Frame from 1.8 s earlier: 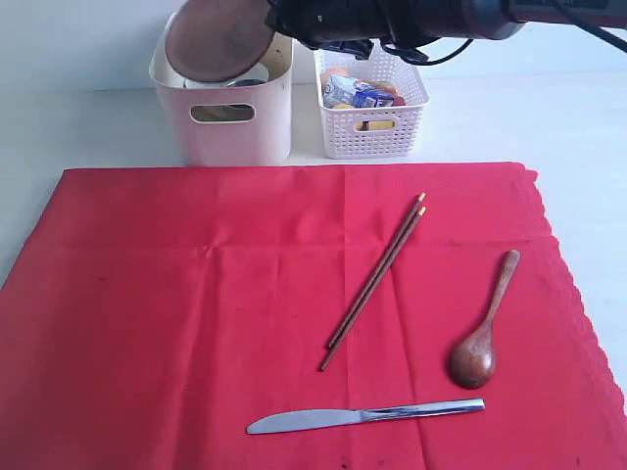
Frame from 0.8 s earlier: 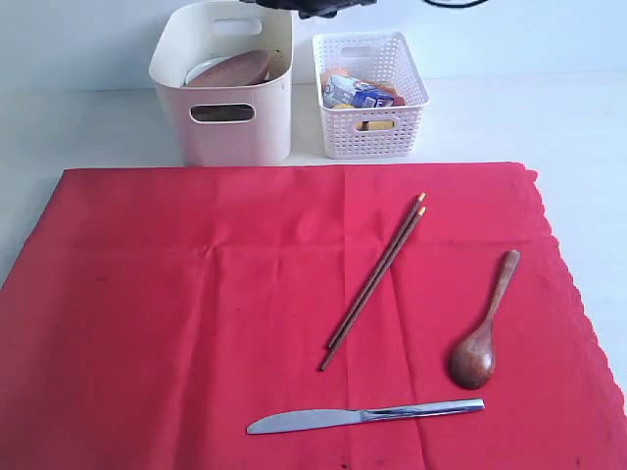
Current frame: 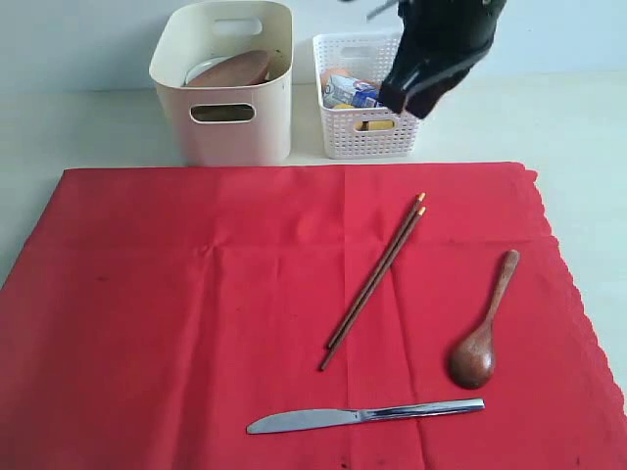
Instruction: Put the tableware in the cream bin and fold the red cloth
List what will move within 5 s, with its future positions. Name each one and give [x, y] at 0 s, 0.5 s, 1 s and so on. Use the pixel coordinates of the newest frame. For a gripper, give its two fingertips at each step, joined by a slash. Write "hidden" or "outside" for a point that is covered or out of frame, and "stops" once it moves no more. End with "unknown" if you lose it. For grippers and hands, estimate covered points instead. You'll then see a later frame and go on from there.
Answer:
dark wooden chopstick: [376, 270] [376, 270] [376, 271] [375, 273] [372, 264] [335, 201] [266, 40] [259, 17] [251, 45] [252, 59] [252, 59]
dark wooden chopstick: [372, 289] [372, 289] [373, 288] [375, 283] [381, 273] [377, 267] stops
robot's right gripper: [414, 106]/[414, 106] [431, 261]/[426, 229] [393, 281]/[377, 248] [387, 281]/[381, 269] [385, 276]/[382, 271] [343, 226]/[342, 220] [244, 13]/[247, 8] outside outside outside [259, 15]/[268, 1]

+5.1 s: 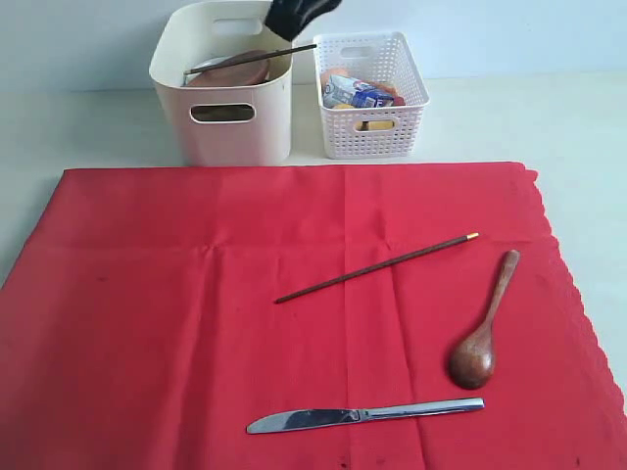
dark wooden chopstick: [252, 59] [252, 59] [252, 59] [252, 59] [252, 59] [252, 59] [251, 59] [245, 63] [240, 67] stops
dark wooden chopstick: [377, 267] [377, 267] [377, 267] [378, 266] [323, 151] [266, 30] [260, 9] [274, 31] [288, 52] [291, 57] [291, 57]
robot's right gripper: [284, 37]/[287, 32] [388, 204]/[388, 204] [402, 279]/[401, 239] [390, 277]/[389, 250] [356, 217]/[357, 212] outside outside outside outside outside [377, 141]/[394, 93]

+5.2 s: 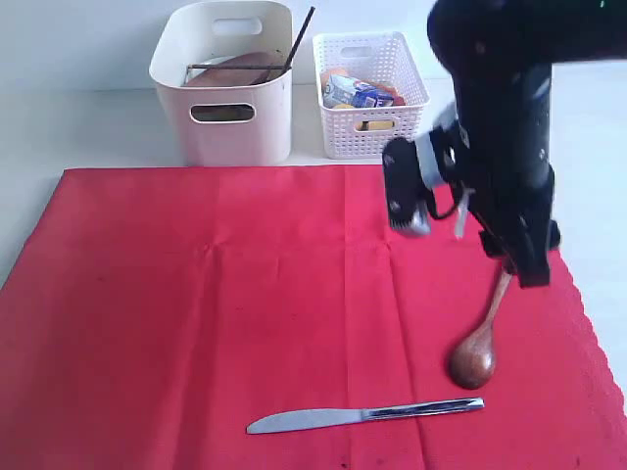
brown wooden spoon: [485, 323] [485, 323] [485, 321] [482, 313] [392, 183] [338, 92] [287, 26] [248, 18] [220, 49] [204, 78] [204, 78]
robot's right gripper: [508, 263]/[497, 211] [512, 325]/[478, 277] [511, 343]/[479, 303] [491, 319]/[485, 311] [393, 186]/[392, 177] [302, 22]/[309, 15] [275, 13]/[283, 10] outside outside outside outside

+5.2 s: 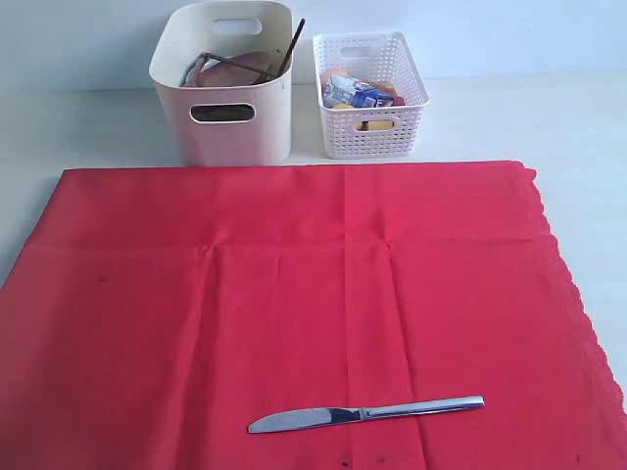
brown wooden plate: [229, 75] [229, 75] [229, 75] [229, 75] [229, 75] [229, 75] [229, 75] [229, 75] [229, 75] [225, 77] [217, 80]
brown wooden spoon: [204, 78] [204, 78] [204, 78] [204, 78] [204, 78] [204, 78] [204, 78] [204, 78] [204, 78] [199, 79] [191, 81]
steel table knife: [366, 414] [366, 414] [366, 414] [366, 414] [368, 415] [370, 417] [349, 384] [242, 228] [213, 83] hidden hidden
robot's right gripper: outside [327, 237]/[327, 236] [369, 338]/[370, 334] [369, 439]/[375, 375] [388, 463]/[385, 401] [387, 435]/[386, 421] [380, 415]/[380, 400] [248, 246]/[250, 232] [168, 28]/[175, 16] outside outside

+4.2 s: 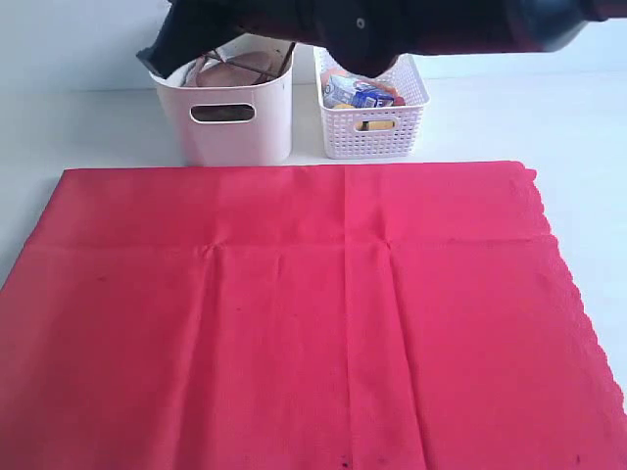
brown wooden plate: [229, 75] [221, 78] [214, 81] stops
dark wooden chopstick: [240, 65] hidden hidden [265, 83] stops
dark wooden chopstick: [284, 64] hidden hidden [270, 80] stops
brown wooden spoon: [204, 78] [196, 80] [188, 82] stops
steel table knife: [201, 24] hidden hidden [241, 100] stops
robot's right gripper: outside outside outside outside outside outside [565, 23]/[565, 23] [565, 178]/[565, 178] [571, 215]/[572, 215] stops

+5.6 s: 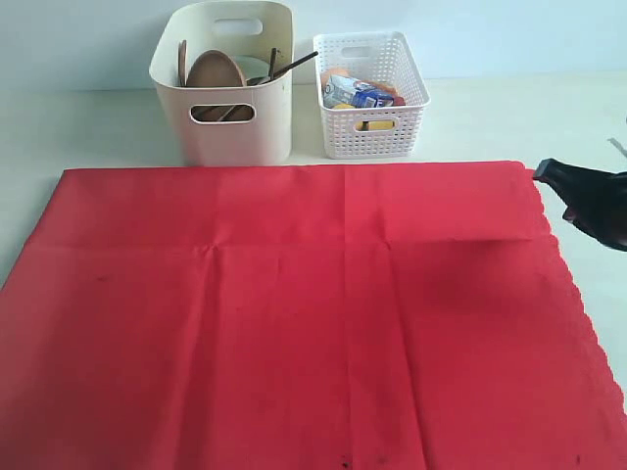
red cloth: [310, 319] [310, 319] [310, 319] [310, 319] [301, 319] [257, 318] [238, 314] [261, 316] [300, 323] [324, 327] [326, 326]
robot's left gripper: [17, 92]/[17, 92] [189, 193]/[190, 193] [140, 173]/[163, 169] [100, 216]/[152, 215] [147, 228]/[149, 228] [80, 204]/[82, 205] [98, 130]/[101, 131] [246, 125]/[248, 127] [411, 186]/[413, 189] [517, 215]/[559, 264] [487, 124]/[547, 205]
robot's right gripper: [571, 213]/[572, 213] [571, 213]/[572, 214] [571, 215]/[572, 215] [571, 215]/[572, 215] [571, 215]/[572, 215] [558, 214]/[558, 214] [429, 216]/[429, 216] [426, 272]/[426, 272] [545, 152]/[546, 152] [595, 129]/[596, 129] [611, 133]/[612, 133]

